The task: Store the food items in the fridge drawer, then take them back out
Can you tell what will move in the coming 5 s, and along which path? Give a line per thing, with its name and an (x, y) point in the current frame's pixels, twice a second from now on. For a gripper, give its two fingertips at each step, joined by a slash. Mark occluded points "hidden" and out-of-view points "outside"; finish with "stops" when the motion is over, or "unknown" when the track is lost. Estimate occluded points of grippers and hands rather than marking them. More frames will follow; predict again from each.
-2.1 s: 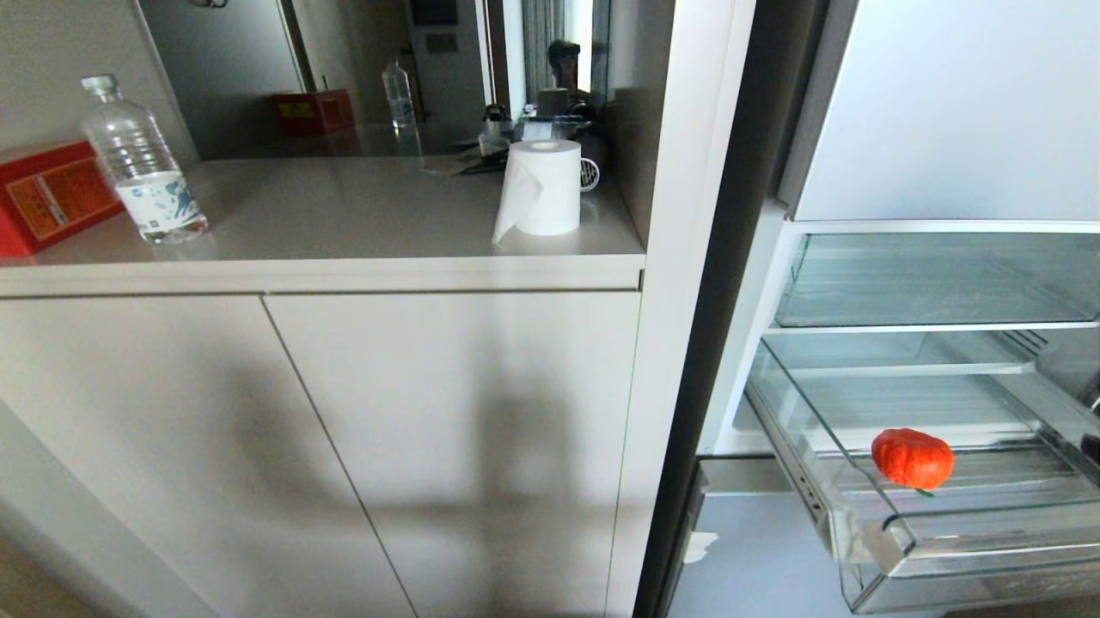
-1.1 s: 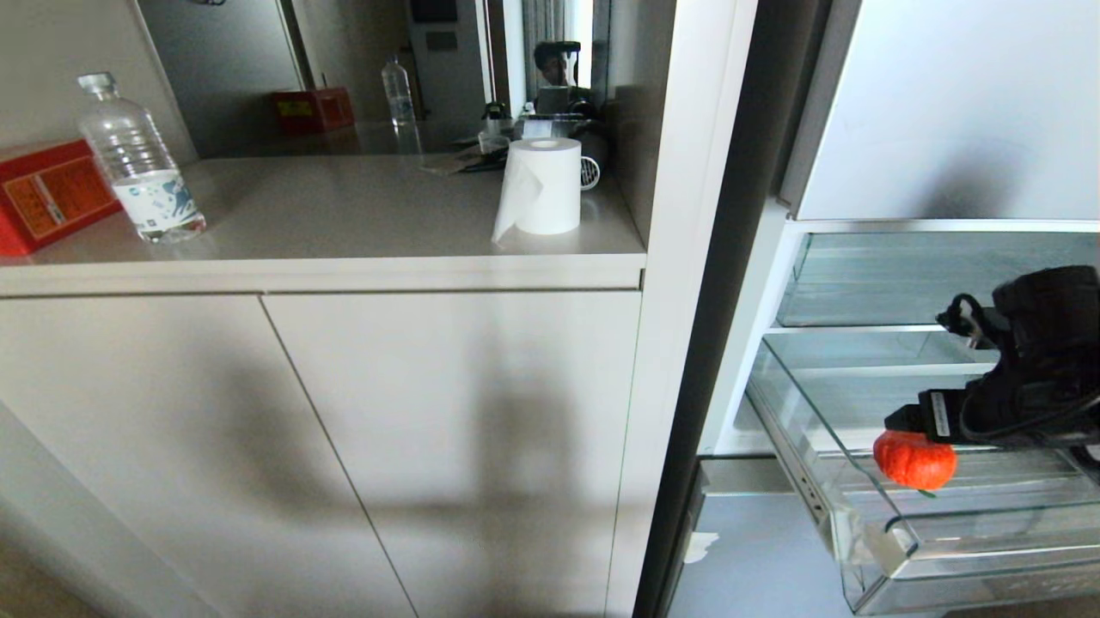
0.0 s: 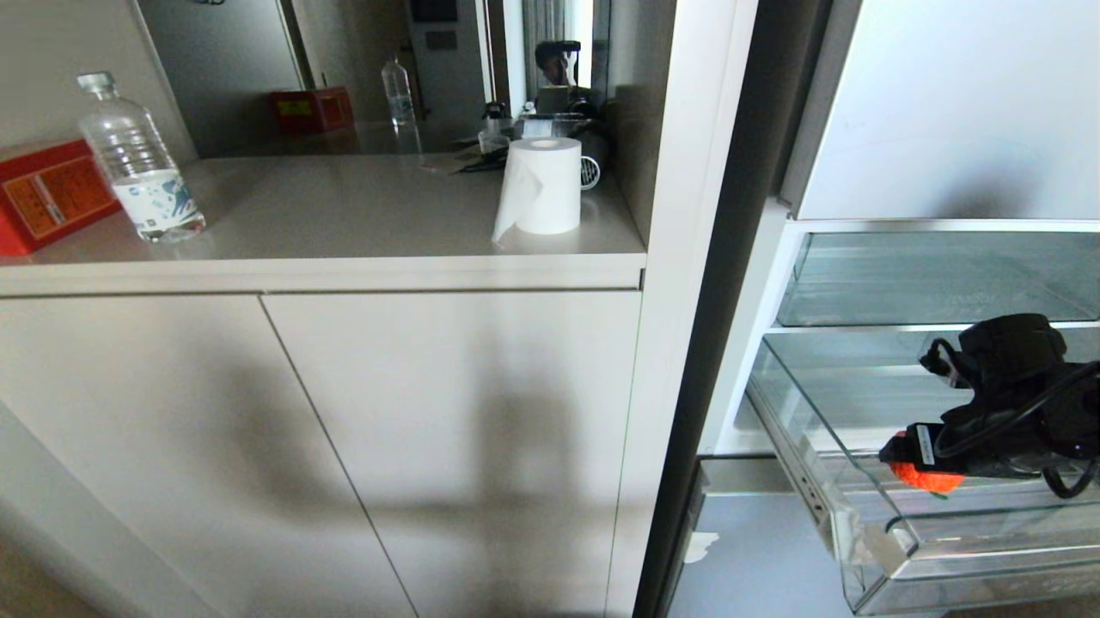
red bell pepper: (926, 462) (927, 452) (956, 434) (1050, 402) hidden hidden hidden hidden hidden hidden hidden
clear plastic fridge drawer: (949, 469) (949, 469) (949, 469) (949, 469) (949, 469) (932, 462) (882, 440) (746, 404) (595, 387) (552, 388) (552, 388)
silver fridge door: hidden hidden hidden hidden hidden hidden (1048, 343) (988, 342) (905, 336) (875, 323) (875, 323)
right gripper: (878, 457)/(904, 433) (885, 450)/(907, 426) (911, 433)/(933, 410) (995, 403)/(1017, 383) outside outside outside outside outside outside outside

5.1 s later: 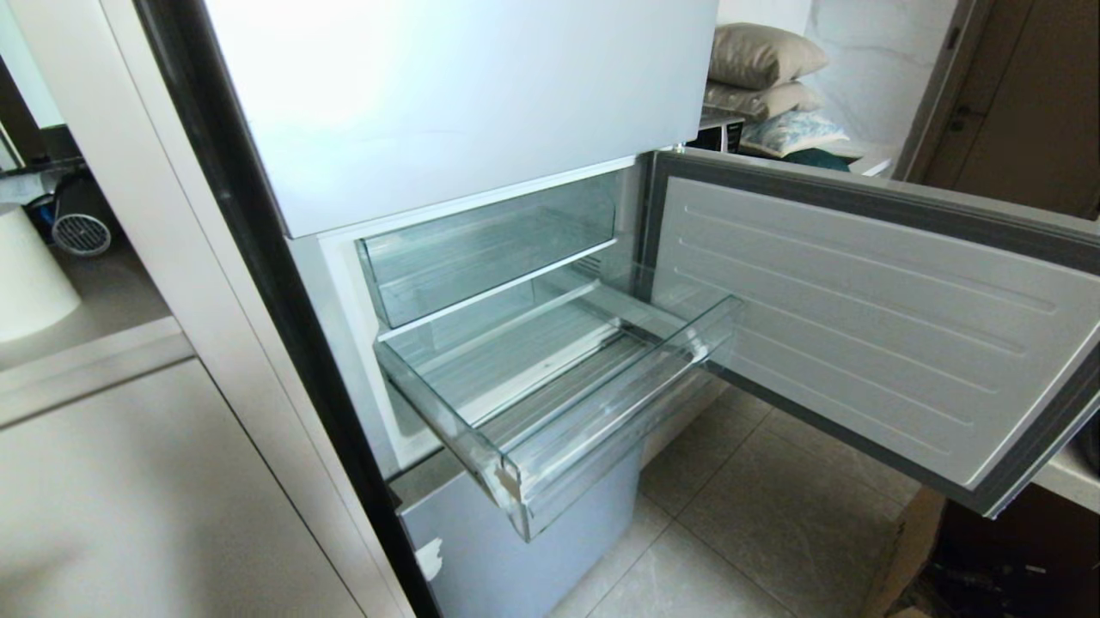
clear plastic fridge drawer: (552, 388) (552, 388) (552, 388) (552, 388) (552, 388) (552, 388) (552, 388) (552, 388) (552, 388) (644, 391) (811, 421)
silver fridge door: (875, 323) (875, 323) (875, 323) (875, 323) (875, 323) (875, 323) (875, 323) (875, 323) (875, 323) (938, 344) (1017, 351)

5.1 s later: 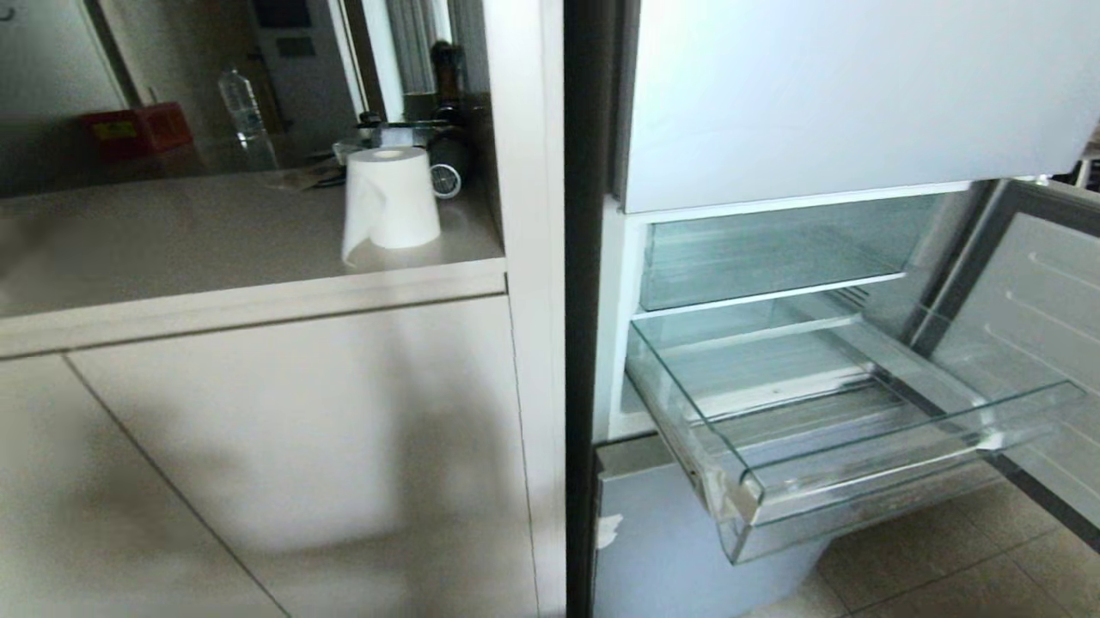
clear plastic fridge drawer: (834, 426) (911, 453) (909, 451) (897, 429) (877, 385) (864, 365) (857, 363) stops
silver fridge door: (1028, 352) (1067, 402) stops
right gripper: outside outside outside (900, 526)/(905, 519) (822, 426)/(827, 421) (804, 424)/(807, 419) (781, 406)/(786, 401) (807, 406)/(813, 401) (866, 419)/(872, 414) (913, 429)/(919, 424) outside

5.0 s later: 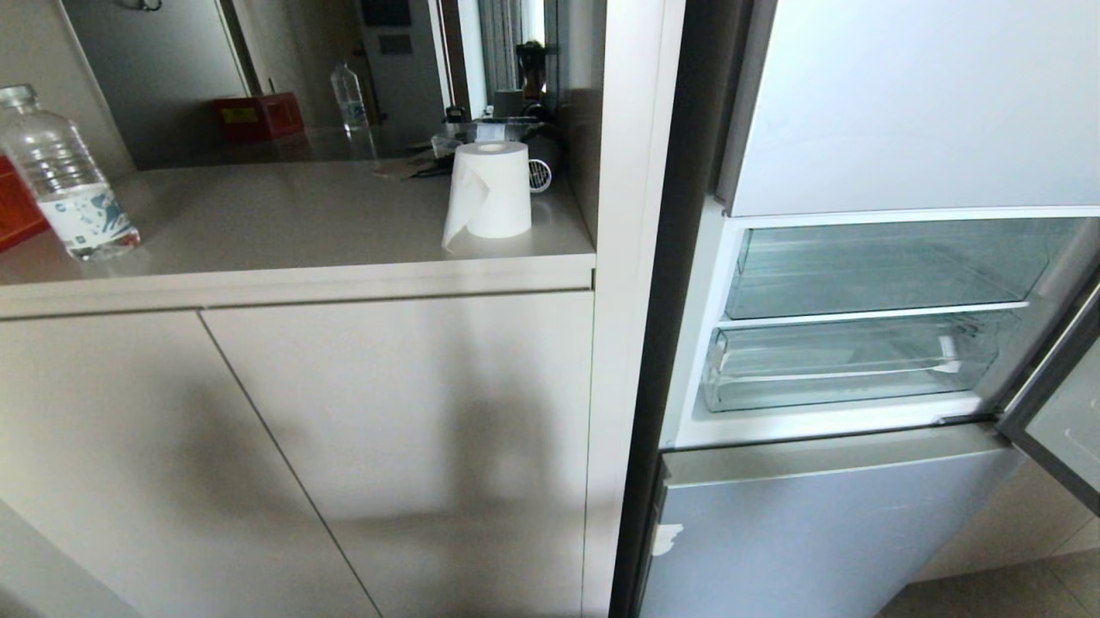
clear plastic fridge drawer: (854, 362) (850, 361) (780, 349) (624, 328) (499, 331) stops
silver fridge door: (1067, 402) (1066, 399) (1036, 360) (957, 340) (874, 323) (866, 321) (868, 321) (868, 321) (868, 322) (868, 326) (844, 356)

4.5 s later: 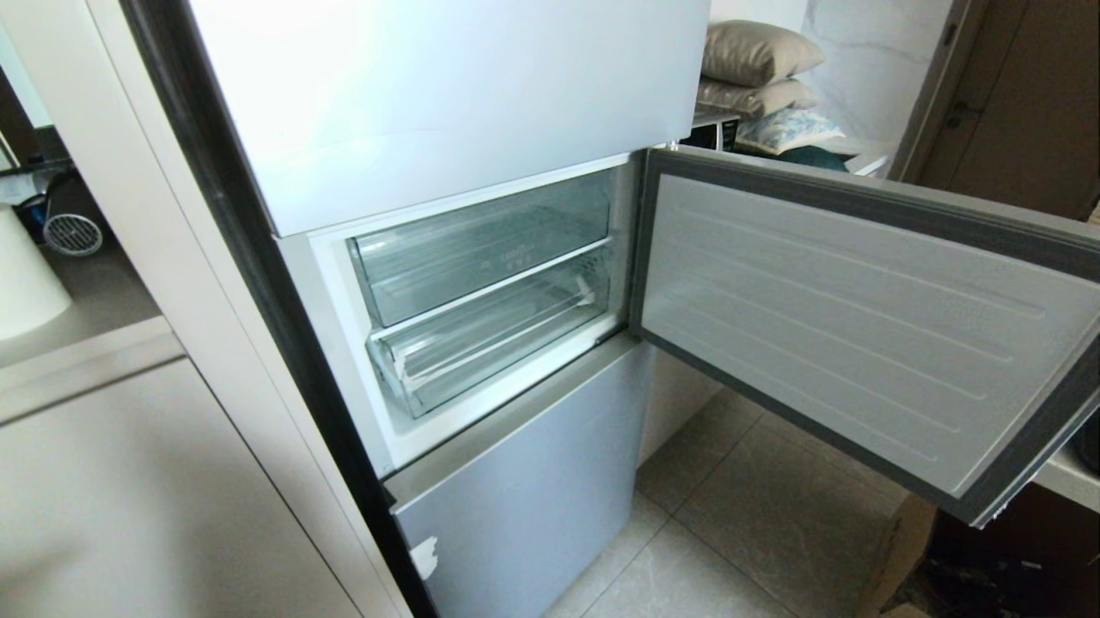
silver fridge door: (868, 326) (842, 358) (799, 388) (661, 385) (559, 357) (493, 314) stops
right gripper: outside outside outside (744, 382)/(749, 374) (594, 329)/(599, 322) (511, 290)/(516, 285) (642, 341)/(648, 332) (1035, 501)/(1040, 493) outside outside outside

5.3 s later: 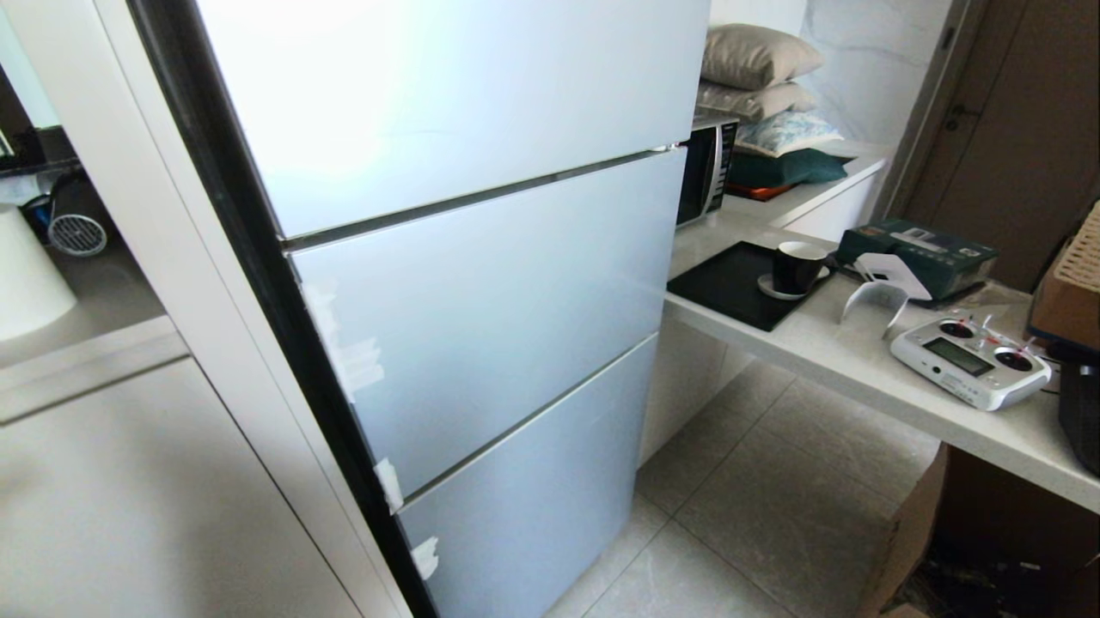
silver fridge door: (493, 314) (493, 314) (493, 314) (493, 314) (493, 314) (496, 314) (504, 322) (507, 328) (517, 336) (556, 361) (770, 391)
left gripper: outside outside (184, 330)/(191, 341) (223, 297)/(228, 308) (265, 280)/(270, 290) (297, 285)/(302, 295) (316, 299)/(321, 310) (334, 323)/(339, 336) (361, 357)/(368, 373) (400, 399)/(407, 414) (323, 374)/(332, 390)

